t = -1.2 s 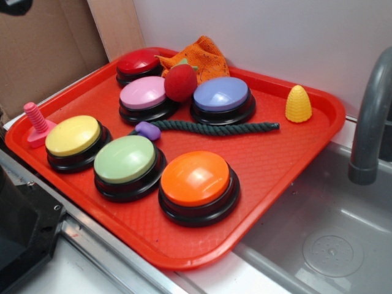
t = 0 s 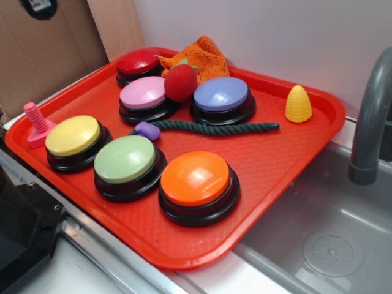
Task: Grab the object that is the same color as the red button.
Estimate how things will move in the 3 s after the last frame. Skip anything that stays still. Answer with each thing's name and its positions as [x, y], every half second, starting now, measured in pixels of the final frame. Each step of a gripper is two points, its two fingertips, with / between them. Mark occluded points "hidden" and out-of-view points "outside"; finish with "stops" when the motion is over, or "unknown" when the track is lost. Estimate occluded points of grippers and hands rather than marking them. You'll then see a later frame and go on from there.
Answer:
red plush strawberry: [181, 81] [181, 81] [181, 81] [182, 82] [191, 83] [199, 85] [200, 85]
blue button with black base: [222, 102] [222, 102] [222, 102] [224, 102] [231, 101] [239, 101] [240, 101]
robot's right gripper: [41, 8]/[54, 21] [87, 16]/[86, 33] [135, 39]/[132, 63] [170, 68]/[165, 91] [189, 80]/[184, 103] [199, 86]/[195, 104] [197, 88]/[196, 101]

